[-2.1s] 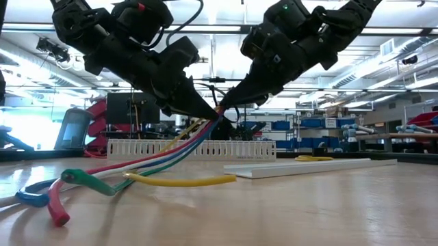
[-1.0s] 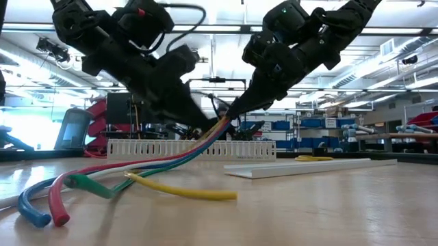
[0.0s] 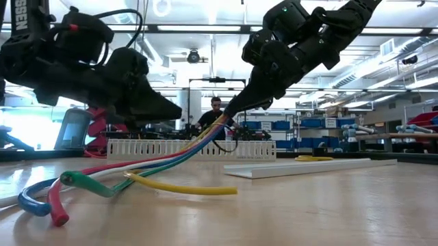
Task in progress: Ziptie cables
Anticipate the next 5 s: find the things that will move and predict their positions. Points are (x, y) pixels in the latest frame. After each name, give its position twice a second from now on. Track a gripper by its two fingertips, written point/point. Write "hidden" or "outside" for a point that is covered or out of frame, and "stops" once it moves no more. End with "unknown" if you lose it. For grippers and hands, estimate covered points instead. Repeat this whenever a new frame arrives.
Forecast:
multicolored cable bundle: (125, 171) (125, 170) (126, 169) (130, 168) (130, 170) (166, 160) (206, 154) (222, 164) (229, 164) stops
black zip tie: (220, 145) (213, 146) (198, 149) (178, 154) (182, 154) (215, 128) (231, 135) (241, 157) (231, 155) (229, 156) (230, 152)
robot's left gripper: (182, 115)/(182, 110) (181, 125)/(184, 119) (180, 134)/(183, 127) (185, 143)/(188, 136) (184, 143)/(187, 137) (186, 138)/(189, 132) (186, 138)/(189, 132) (187, 138)/(189, 132) (195, 131)/(198, 125) (201, 148)/(206, 140) (207, 143)/(210, 138)
robot's right gripper: (230, 107)/(230, 108) (230, 107)/(229, 107) (227, 103)/(227, 104) (226, 99)/(225, 100) (234, 104)/(234, 104) (260, 68)/(260, 69) (268, 71)/(269, 71) (310, 133)/(311, 132) (308, 143)/(309, 142) (300, 135)/(301, 135) (299, 135)/(301, 134)

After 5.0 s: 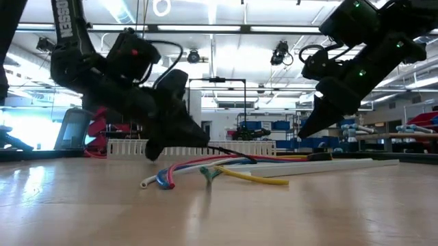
black zip tie: (230, 152) (230, 151) (229, 151) (243, 146) (249, 143) (239, 145) (237, 145) (237, 145) (237, 146) (235, 143) (242, 135)
robot's left gripper: (207, 143)/(210, 138) (197, 152)/(199, 152) (200, 154)/(202, 155) (225, 142)/(228, 143) (234, 127)/(237, 129) (234, 127)/(237, 129) (223, 116)/(226, 118) (187, 122)/(189, 123) (183, 128)/(185, 128) (184, 130)/(187, 127) (211, 142)/(214, 136)
robot's right gripper: (299, 135)/(301, 134) (299, 135)/(300, 134) (293, 130)/(295, 129) (277, 111)/(277, 113) (252, 123)/(253, 125) (238, 129)/(240, 132) (235, 131)/(237, 133) (231, 132)/(234, 133) (230, 143)/(233, 143) (229, 139)/(229, 139) (234, 124)/(235, 124)

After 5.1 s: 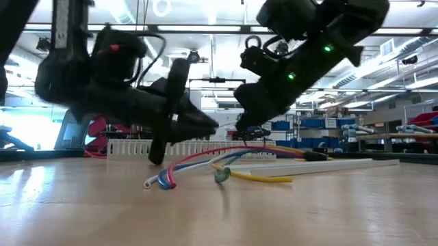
multicolored cable bundle: (227, 160) (229, 159) (230, 158) (230, 159) (230, 161) (230, 163) (229, 165) (225, 166) (220, 167) stops
long white duct cover: (310, 167) (318, 167) (324, 167) stops
robot's left gripper: (216, 132)/(219, 126) (217, 125)/(220, 118) (221, 122)/(223, 115) (228, 120)/(229, 114) (229, 116)/(229, 115) (232, 112)/(232, 112) (233, 112)/(233, 112) (225, 110)/(225, 110) (236, 109)/(236, 109) (236, 108)/(236, 108) (237, 103)/(237, 103)
robot's right gripper: (239, 125)/(239, 125) (239, 123)/(239, 122) (235, 122)/(235, 122) (236, 122)/(236, 122) (240, 126)/(240, 125) (237, 139)/(240, 138) (236, 133)/(240, 132) (242, 128)/(245, 126) (236, 125)/(239, 124) (235, 126)/(236, 126) (237, 132)/(237, 132)

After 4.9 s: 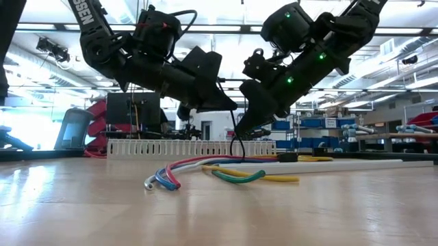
black zip tie: (235, 132) (237, 124) (237, 129) (237, 133) (237, 132) (237, 131) (240, 129) (242, 127) (244, 128) (248, 133) (248, 138)
robot's left gripper: (237, 105)/(237, 105) (239, 92)/(239, 92) (235, 106)/(235, 106) (234, 106)/(234, 106) (234, 106)/(234, 106) (236, 101)/(236, 101) (235, 94)/(235, 94) (233, 89)/(233, 89) (233, 90)/(234, 89) (227, 113)/(233, 109) (227, 123)/(232, 120)
robot's right gripper: (237, 131)/(237, 131) (244, 140)/(244, 140) (252, 149)/(252, 149) (240, 140)/(244, 139) (238, 136)/(240, 136) (239, 138)/(239, 138) (241, 139)/(241, 139) (257, 156)/(257, 156) (256, 156)/(257, 156) (252, 151)/(255, 151) (268, 116)/(269, 115)

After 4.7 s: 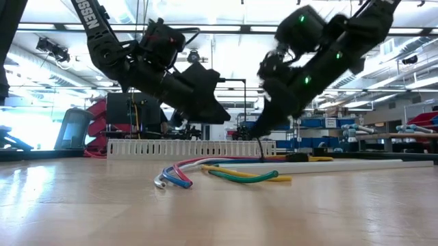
multicolored cable bundle: (223, 167) (223, 167) (223, 167) (223, 167) (220, 156) (216, 141) (214, 128) (214, 120) (209, 99) (207, 95) (206, 91)
black zip tie: (250, 135) (246, 140) (241, 145) (242, 145) (251, 143) (263, 141) (270, 138) (262, 135) (263, 90) (273, 87) (284, 85)
robot's left gripper: (224, 121)/(230, 117) (230, 120)/(234, 116) (226, 129)/(230, 126) (227, 127)/(231, 124) (231, 120)/(235, 116) (240, 106)/(244, 102) (240, 113)/(244, 111) (229, 126)/(230, 126) (220, 110)/(220, 110) (213, 114)/(213, 114) (211, 109)/(211, 109)
robot's right gripper: (250, 132)/(252, 132) (284, 125)/(284, 124) (284, 158)/(282, 156) (284, 174)/(284, 174) (290, 141)/(290, 141) (273, 111)/(273, 111) (262, 95)/(262, 95) (260, 89)/(260, 89) (267, 64)/(267, 64) (271, 55)/(271, 55) (277, 45)/(277, 45)

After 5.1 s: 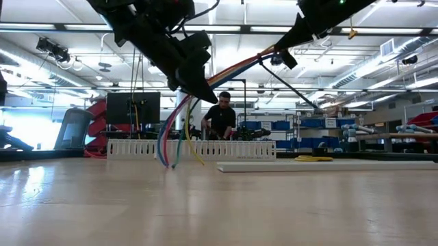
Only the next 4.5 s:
multicolored cable bundle: (205, 90) (197, 93) (180, 93) (173, 100) (174, 119) (177, 132) (179, 134) (169, 134) (163, 134) (160, 135)
black zip tie: (286, 84) (285, 87) (261, 110) (237, 128) (226, 139) (234, 146) (239, 146) (237, 144) (234, 143) (228, 141)
white slotted cable duct: (192, 150) (192, 150) (192, 150) (192, 150) (192, 150) (195, 150) (195, 150) (183, 150) (175, 150) (171, 150)
robot's left gripper: (211, 110)/(211, 110) (204, 115)/(204, 115) (186, 119)/(187, 119) (169, 94)/(169, 94) (166, 133)/(166, 133) (171, 143)/(171, 144) (163, 139)/(162, 145) (157, 136)/(155, 141) (155, 137)/(153, 142) (155, 132)/(156, 135)
robot's right gripper: (277, 45)/(278, 45) (280, 41)/(280, 41) (273, 65)/(273, 65) (254, 92)/(254, 92) (256, 119)/(256, 119) (263, 138)/(263, 138) (266, 138)/(266, 138) (260, 122)/(260, 122) (255, 118)/(255, 118) (254, 116)/(254, 116)

